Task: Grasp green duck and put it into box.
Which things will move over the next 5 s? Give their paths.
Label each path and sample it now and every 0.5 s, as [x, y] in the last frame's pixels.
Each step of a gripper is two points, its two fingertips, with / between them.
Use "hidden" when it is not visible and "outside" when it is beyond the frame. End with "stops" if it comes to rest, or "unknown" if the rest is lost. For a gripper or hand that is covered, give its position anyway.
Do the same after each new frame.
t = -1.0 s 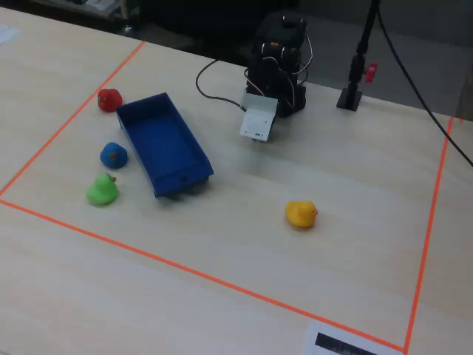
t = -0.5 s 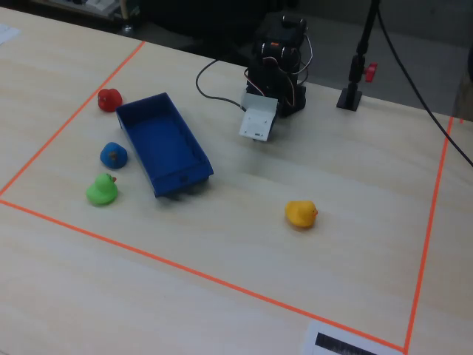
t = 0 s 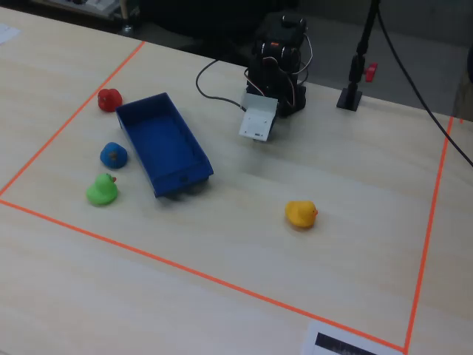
green rubber duck: [103, 190] [103, 190] [103, 190] [103, 190] [103, 190] [103, 190] [103, 190] [103, 190] [103, 190] [103, 188] [111, 178]
black robot gripper: [253, 140]/[259, 141] [253, 140]/[259, 141] [253, 140]/[259, 141] [252, 134]/[258, 136] [230, 106]/[238, 109] [187, 119]/[197, 125] [141, 143]/[152, 153] [94, 167]/[107, 182] [90, 179]/[102, 194] [93, 183]/[101, 192] [99, 173]/[107, 182]

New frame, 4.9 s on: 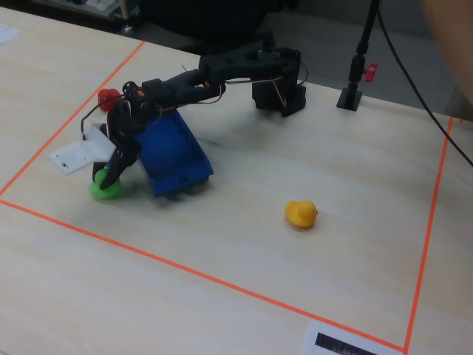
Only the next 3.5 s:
green rubber duck: [106, 185] [130, 149] [160, 126] [166, 135] [171, 143] stops
black robot gripper: [94, 180]/[102, 189] [120, 145]/[127, 154] [150, 122]/[157, 131] [157, 130]/[163, 140] [155, 132]/[167, 146] [193, 101]/[200, 104] [256, 125]/[263, 126] [255, 143]/[262, 143]

